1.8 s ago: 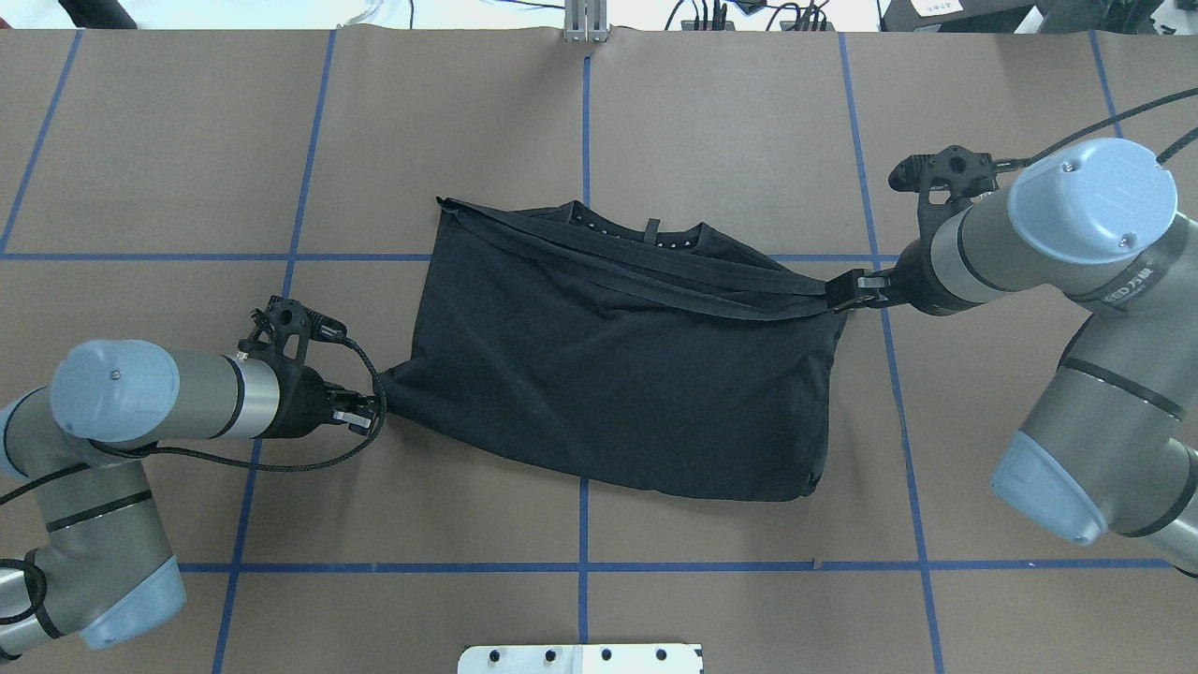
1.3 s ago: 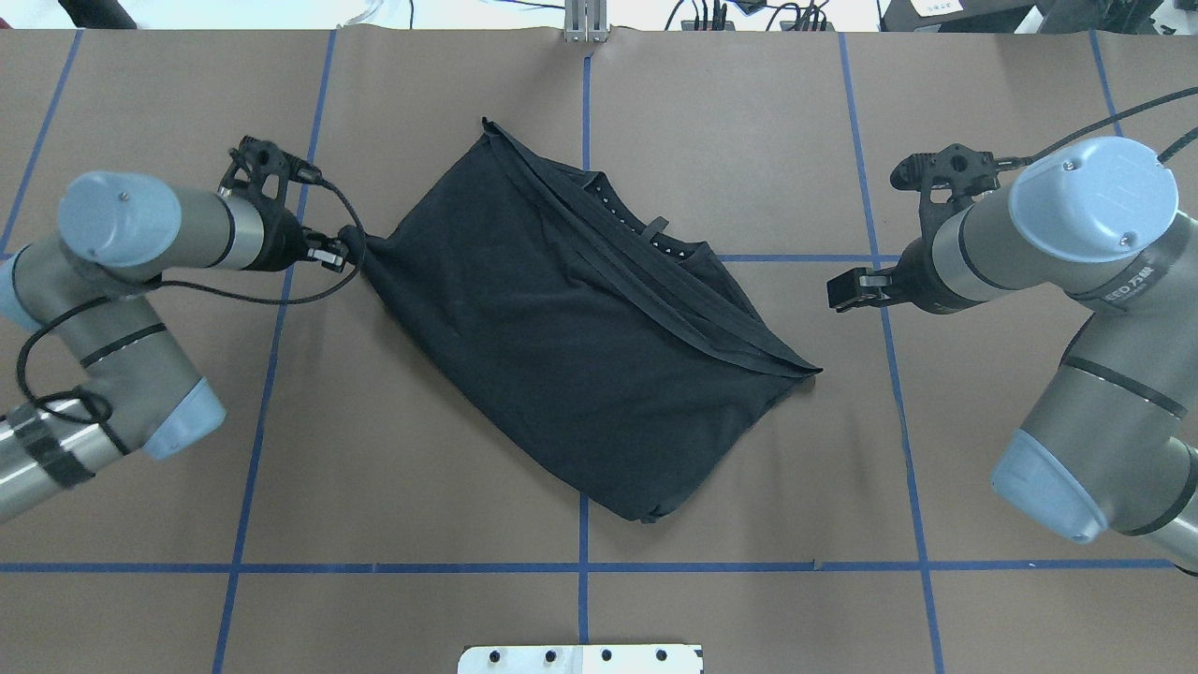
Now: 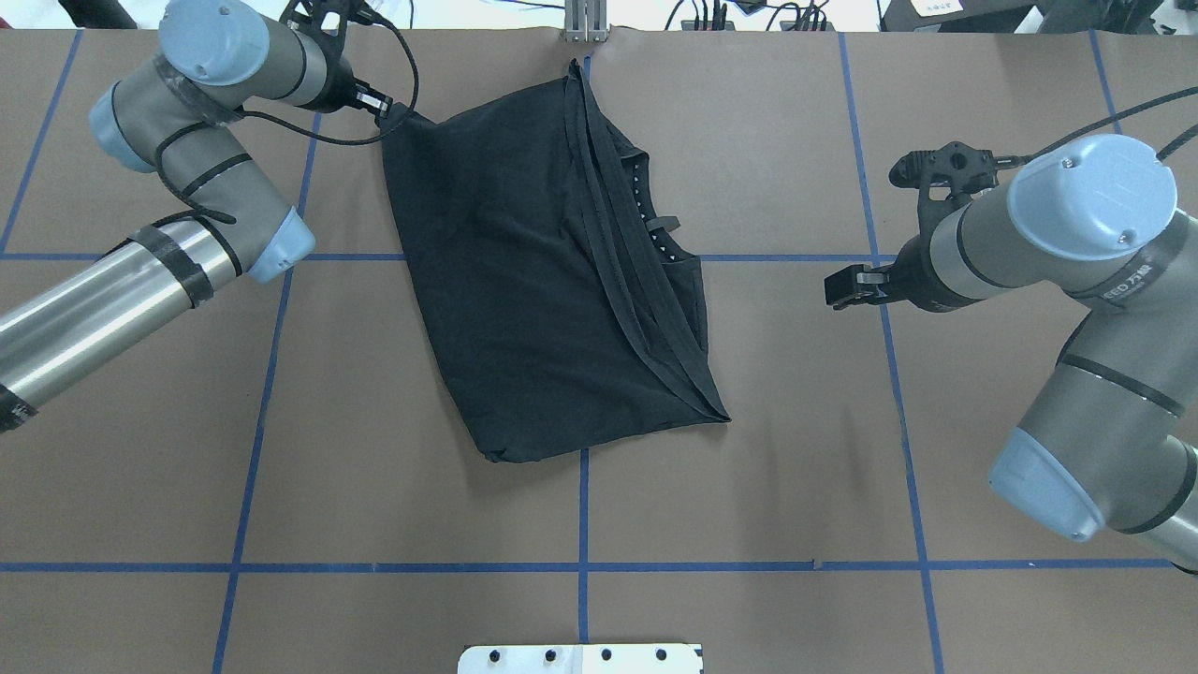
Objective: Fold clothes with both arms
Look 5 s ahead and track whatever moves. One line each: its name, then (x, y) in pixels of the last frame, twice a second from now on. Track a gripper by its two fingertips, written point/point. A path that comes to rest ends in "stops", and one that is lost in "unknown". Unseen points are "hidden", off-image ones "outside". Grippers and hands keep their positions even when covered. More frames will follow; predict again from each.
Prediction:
black T-shirt: (548, 271) (548, 271) (548, 271) (548, 271) (548, 271) (548, 271) (548, 271) (556, 289) (583, 321) (599, 329) (603, 330)
robot's left gripper: (372, 101)/(380, 105) (314, 95)/(366, 122) (295, 89)/(350, 121) (284, 81)/(341, 113) (279, 81)/(337, 113) (278, 83)/(336, 115) (278, 85)/(336, 117) stops
robot's right gripper: (835, 301)/(912, 299) (763, 288)/(836, 292) (688, 279)/(755, 289) (680, 277)/(729, 285) (680, 276)/(705, 280) (679, 276)/(705, 280) (678, 273)/(685, 274) (689, 302)/(692, 302) (718, 374)/(721, 375) (740, 379)/(743, 379) (743, 369)/(746, 369)

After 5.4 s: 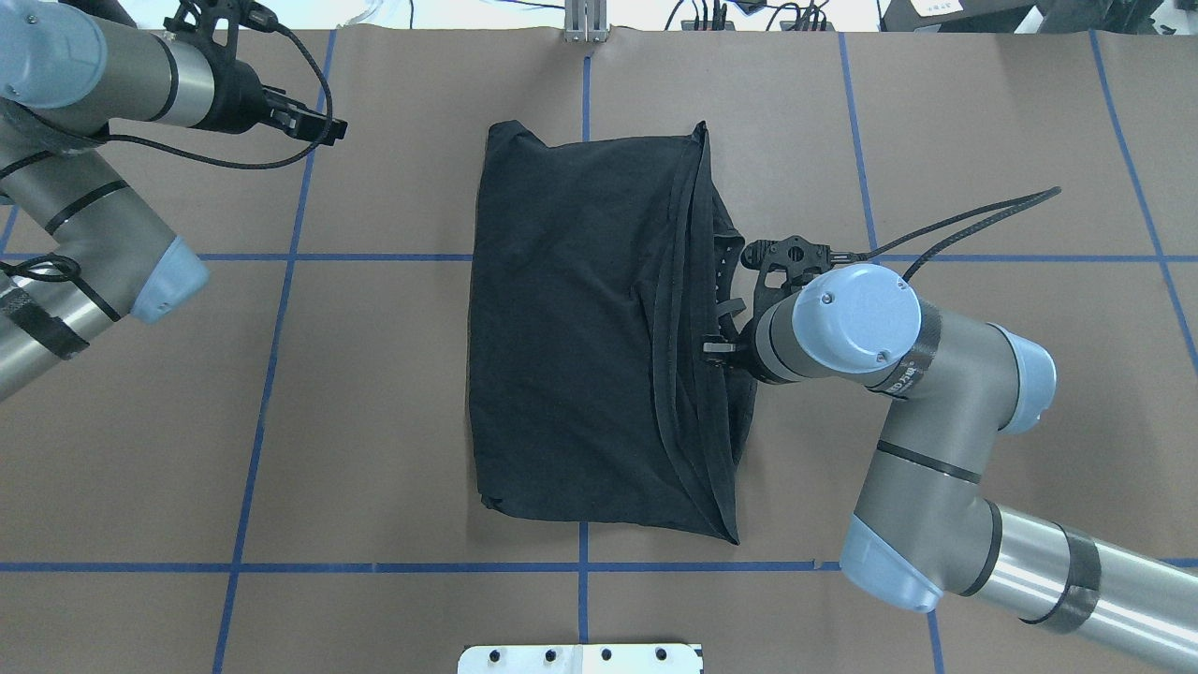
robot's left gripper: (286, 101)/(342, 131) (284, 113)/(340, 141) (277, 119)/(333, 148) stops
robot's right gripper: (726, 360)/(750, 362) (654, 396)/(730, 395) (642, 435)/(713, 424) (647, 428)/(711, 409) (657, 426)/(717, 405) (661, 423)/(716, 403) (677, 414)/(693, 409) (675, 413)/(690, 408) (674, 412)/(684, 408) (677, 408)/(678, 408) (711, 394)/(712, 394)

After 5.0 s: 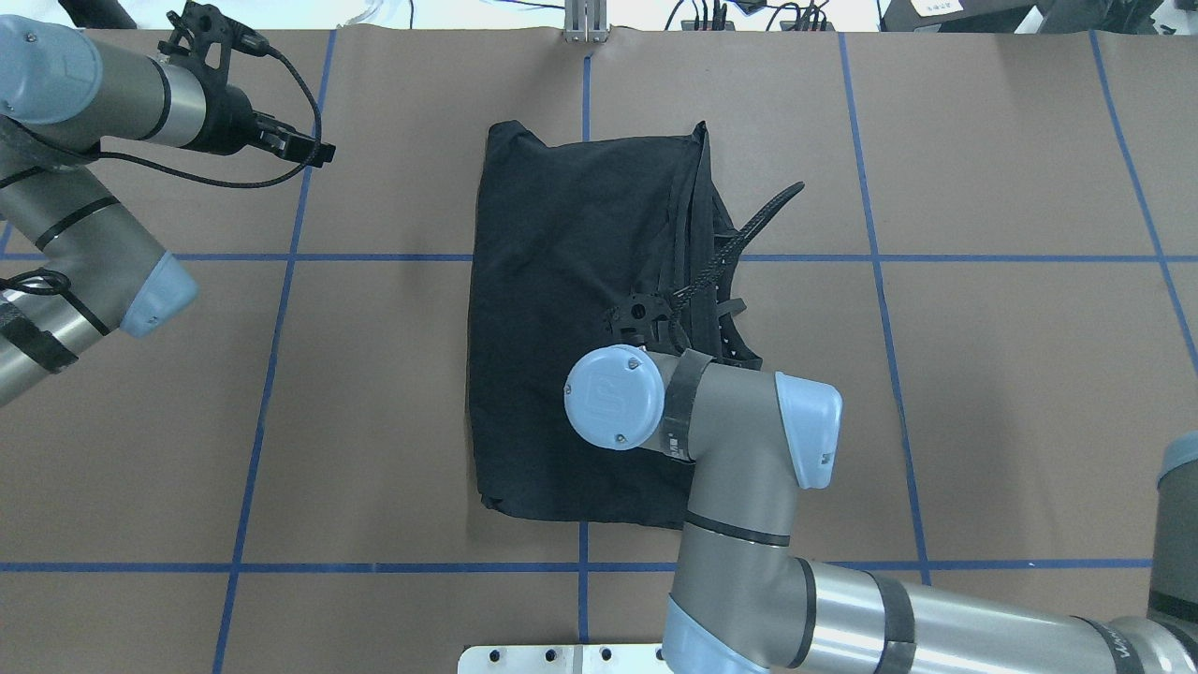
robot's left gripper: (275, 126)/(330, 154) (277, 127)/(333, 154) (279, 128)/(334, 155) (281, 130)/(336, 157) (315, 156)/(372, 172) (401, 279)/(464, 283) (442, 419)/(508, 416) (447, 481)/(510, 476) (463, 488)/(508, 485) (474, 494)/(506, 492) (482, 507)/(507, 505)
robot's right gripper: (708, 394)/(708, 394) (756, 403)/(757, 403) (750, 422)/(761, 420) (716, 401)/(782, 391) (715, 375)/(793, 367) (751, 388)/(829, 380) (785, 399)/(861, 391) stops

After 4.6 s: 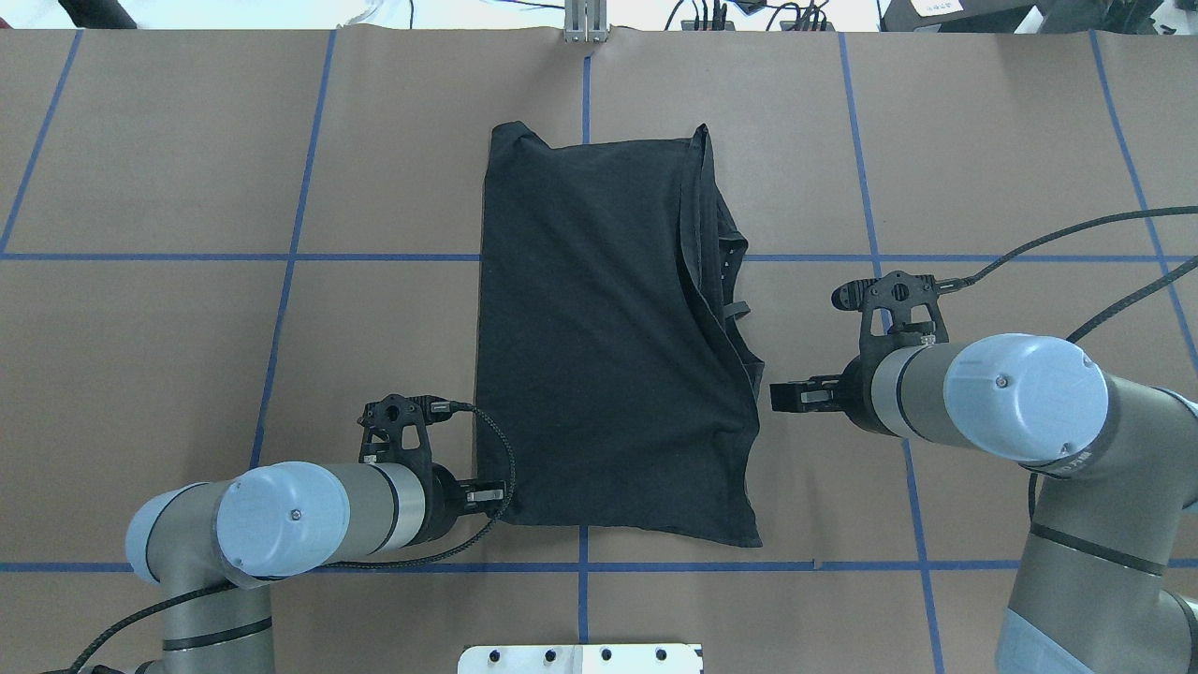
robot's left gripper: (475, 495)/(506, 493) (484, 510)/(507, 508) (500, 519)/(502, 519) stops
robot's right gripper: (785, 393)/(860, 386) (784, 393)/(860, 385) (762, 386)/(838, 385) (688, 375)/(759, 392) (664, 387)/(723, 415) (663, 418)/(718, 446) (672, 435)/(727, 461) (676, 442)/(730, 467) (680, 444)/(726, 466) (687, 449)/(700, 456) (689, 444)/(691, 446)

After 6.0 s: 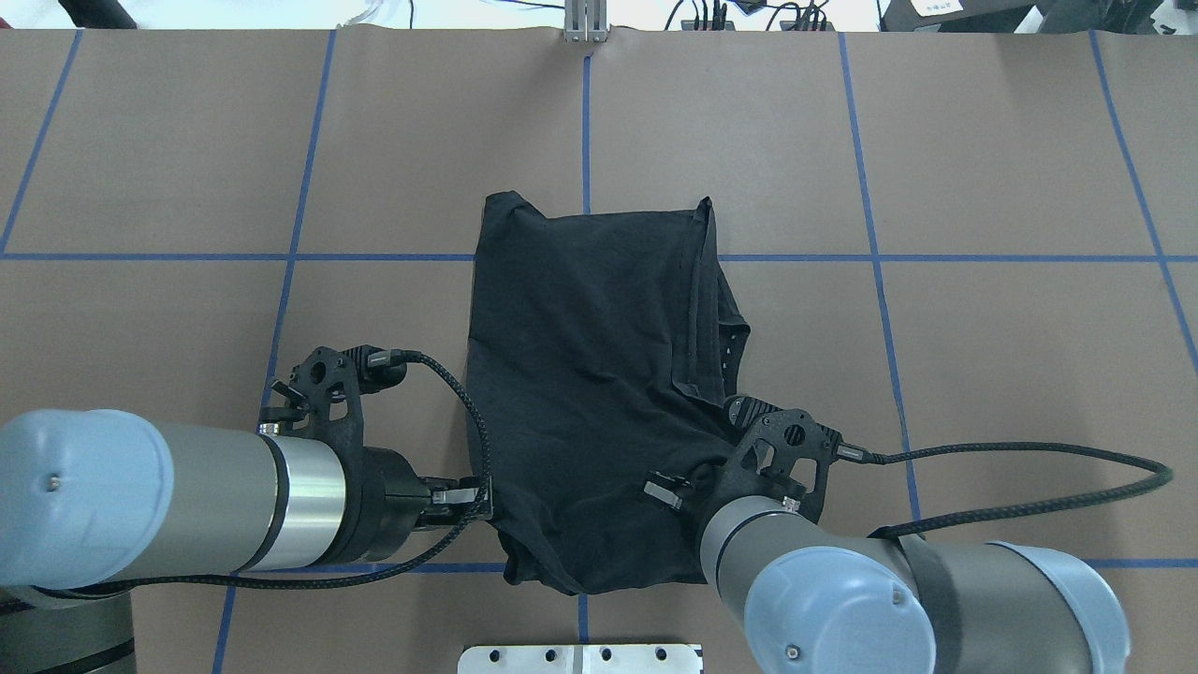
black T-shirt: (603, 397) (603, 376) (603, 356) (606, 339) (608, 327) (608, 315) (608, 303) stops
robot's left gripper: (496, 502)/(498, 502) (486, 483)/(488, 483) (479, 409)/(481, 408) (487, 338)/(489, 338) (482, 279)/(484, 279) (477, 242)/(479, 242) (477, 238)/(479, 238) (465, 221)/(491, 220) (355, 177)/(418, 193) (306, 156)/(367, 180) (305, 156)/(366, 180)
robot's right gripper: (686, 483)/(689, 485) (696, 467)/(700, 469) (686, 406)/(690, 408) (687, 352)/(690, 354) (678, 300)/(681, 301) (654, 242)/(656, 244) (662, 229)/(665, 230) (647, 215)/(665, 222) (595, 218)/(663, 241) (572, 300)/(603, 308) (580, 290)/(580, 290)

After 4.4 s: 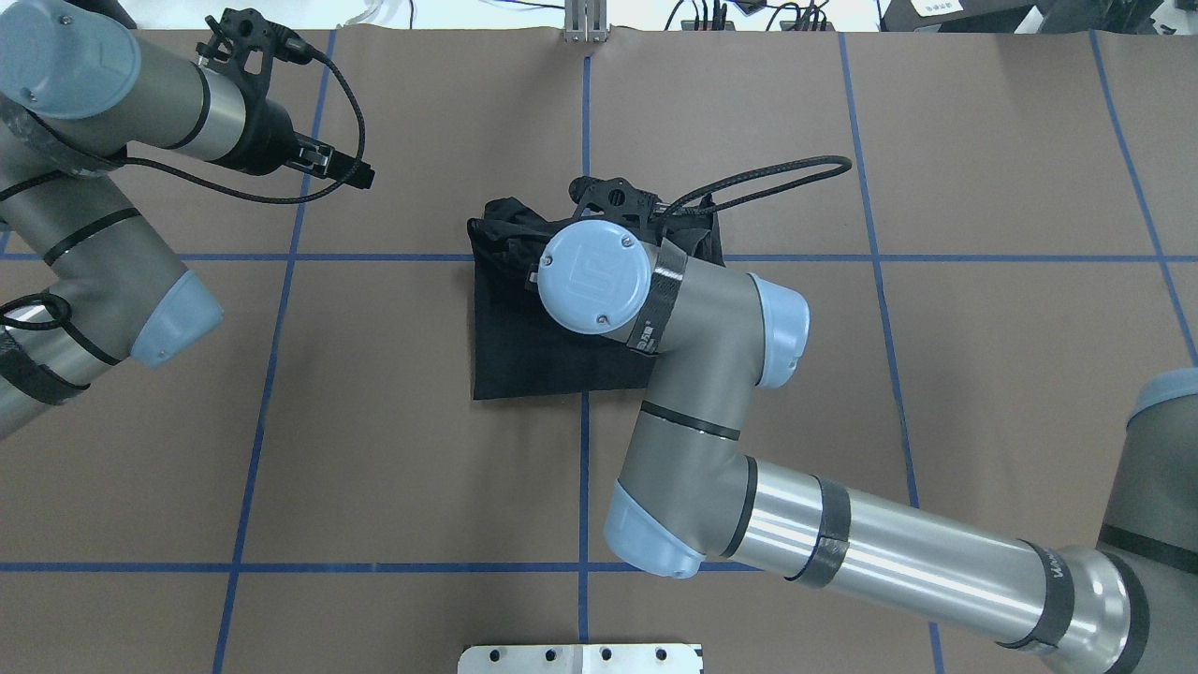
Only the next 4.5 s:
robot's left gripper: (309, 156)/(370, 180) (305, 156)/(366, 180) (301, 151)/(362, 174) (297, 149)/(359, 170) (294, 152)/(357, 173) (251, 144)/(320, 170) (39, 103)/(117, 149) outside outside outside
robot's right gripper: (569, 290)/(616, 302) (581, 299)/(581, 299) (594, 207)/(594, 207) (649, 98)/(649, 98) (660, 104)/(660, 104) (745, 146)/(795, 148) (954, 177)/(1034, 162) outside outside outside

